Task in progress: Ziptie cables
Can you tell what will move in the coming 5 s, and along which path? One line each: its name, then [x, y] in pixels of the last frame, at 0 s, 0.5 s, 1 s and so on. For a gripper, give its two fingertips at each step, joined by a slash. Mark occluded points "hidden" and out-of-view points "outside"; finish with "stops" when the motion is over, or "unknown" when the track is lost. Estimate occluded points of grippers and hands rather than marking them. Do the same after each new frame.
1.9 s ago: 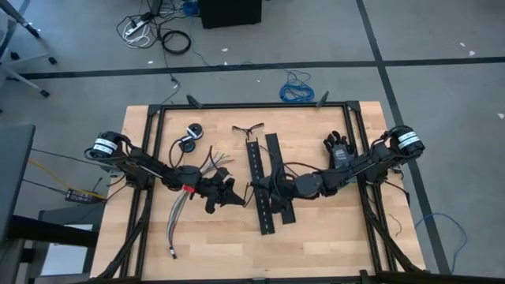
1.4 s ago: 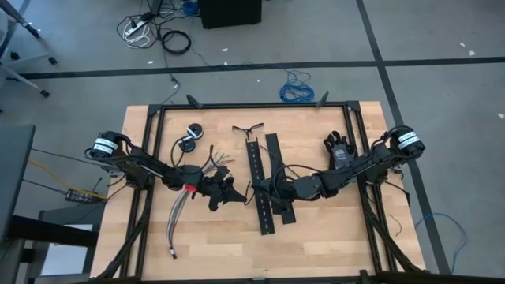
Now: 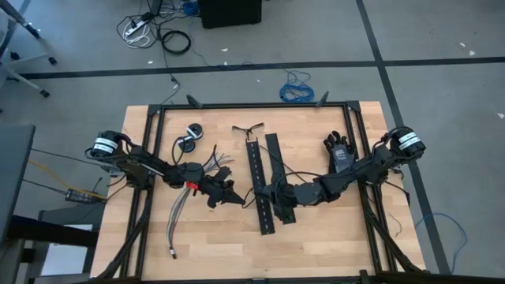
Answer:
black zip tie: [249, 198] [251, 200] [253, 202] [254, 204] [254, 205] [255, 205] [256, 202] [258, 188] [256, 175] [251, 167] [249, 168]
robot's left gripper: [245, 203]/[245, 203] [246, 206]/[246, 206] [251, 210]/[251, 210] [251, 211]/[251, 211] [251, 210]/[251, 210] [253, 208]/[253, 208] [254, 201]/[254, 201] [256, 191]/[256, 191] [251, 180]/[251, 180] [248, 175]/[248, 175] [247, 176]/[247, 176]
robot's right gripper: [254, 193]/[254, 193] [254, 191]/[254, 191] [255, 195]/[255, 195] [256, 194]/[256, 194] [257, 197]/[257, 197] [257, 201]/[257, 199] [258, 200]/[257, 193] [263, 190]/[264, 181] [271, 167]/[277, 158] [250, 180]/[252, 170] [249, 172]/[251, 163]

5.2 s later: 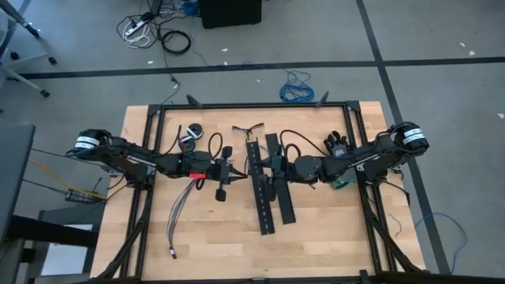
robot's right gripper: [248, 172]/[250, 164] [248, 168]/[248, 168] [248, 171]/[248, 171] [249, 171]/[249, 171] [249, 174]/[249, 174] [249, 173]/[249, 173] stops

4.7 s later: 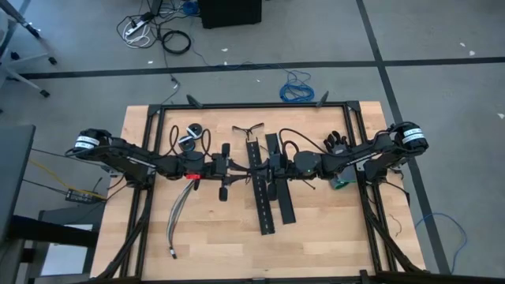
black zip tie: [249, 173] [249, 173] [249, 172] [250, 171] [250, 170] [250, 170] [250, 170] [247, 176] [243, 170] [239, 178] [239, 187]
robot's left gripper: [250, 172]/[250, 176] [250, 172]/[250, 176] [250, 173]/[250, 175] [250, 172]/[250, 174] [250, 172]/[250, 174] [250, 173]/[250, 175] [250, 174]/[250, 176] [249, 177]/[248, 179] [244, 169]/[244, 170] [236, 167]/[237, 171] [237, 161]/[239, 171]
robot's right gripper: [247, 169]/[247, 169] [247, 169]/[247, 169] [247, 169]/[247, 169] [247, 168]/[247, 168] [247, 165]/[247, 165] [247, 162]/[247, 162] [247, 161]/[247, 161] [247, 157]/[247, 157] [254, 149]/[254, 149] [266, 151]/[266, 151] [272, 156]/[274, 152]

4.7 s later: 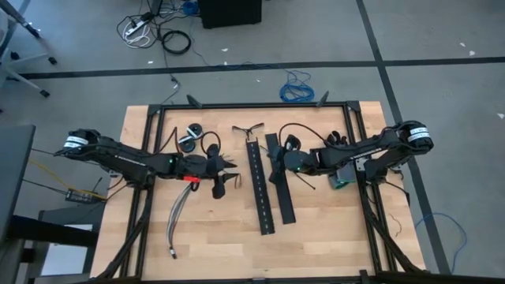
black zip tie: [238, 181] [241, 192] [244, 203] stops
black zip tie: [288, 167] [288, 167] [288, 167] [290, 163] [295, 151] [275, 168] [262, 165] [248, 163] [238, 159] [235, 153] [230, 152]
robot's left gripper: [237, 166]/[238, 174] [237, 161]/[239, 171] [236, 161]/[238, 171] [236, 159]/[238, 169] [230, 156]/[233, 165] [227, 154]/[229, 165] [233, 153]/[234, 164] [235, 153]/[236, 160] [235, 156]/[235, 156] [235, 151]/[235, 152] [229, 162]/[229, 162]
robot's right gripper: [267, 156]/[267, 155] [273, 155]/[275, 150] [272, 161]/[274, 156] [272, 157]/[272, 157] [281, 145]/[281, 145] [261, 156]/[261, 156] [238, 164]/[238, 164] [236, 161]/[236, 161] [237, 157]/[237, 157] [237, 157]/[237, 150] [239, 143]/[240, 140]

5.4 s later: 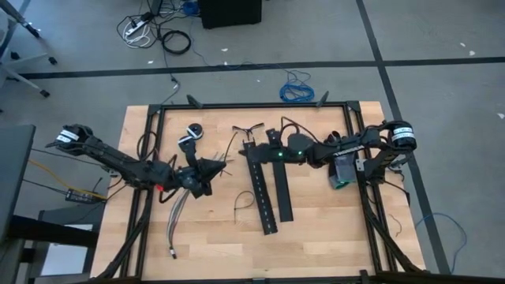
black zip tie: [226, 154] [234, 159] [238, 164] [238, 162] [240, 162] [241, 162] [242, 162] [239, 153] [241, 151] [245, 150] [246, 150]
robot's left gripper: [226, 164]/[226, 164] [235, 171]/[235, 171] [237, 177]/[237, 177] [238, 178]/[238, 178] [238, 177]/[238, 177] [238, 175]/[238, 175] [244, 174]/[244, 174] [243, 169]/[243, 169] [247, 172]/[247, 172] [251, 173]/[251, 173] [251, 175]/[251, 175]

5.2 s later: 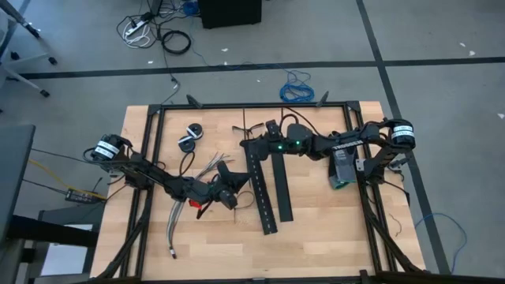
black zip tie: [246, 150] [246, 151] [247, 157] [248, 163] [249, 170] [245, 180] stops
robot's left gripper: [251, 175]/[251, 175] [251, 175]/[251, 175] [252, 180]/[252, 180] [253, 184]/[253, 184] [253, 191]/[253, 191] [245, 195]/[245, 195] [239, 197]/[239, 197] [241, 192]/[241, 192] stops
robot's right gripper: [240, 142]/[241, 141] [240, 141]/[241, 139] [240, 142]/[240, 138] [240, 141]/[240, 138] [241, 149]/[241, 149] [240, 169]/[240, 168] stops

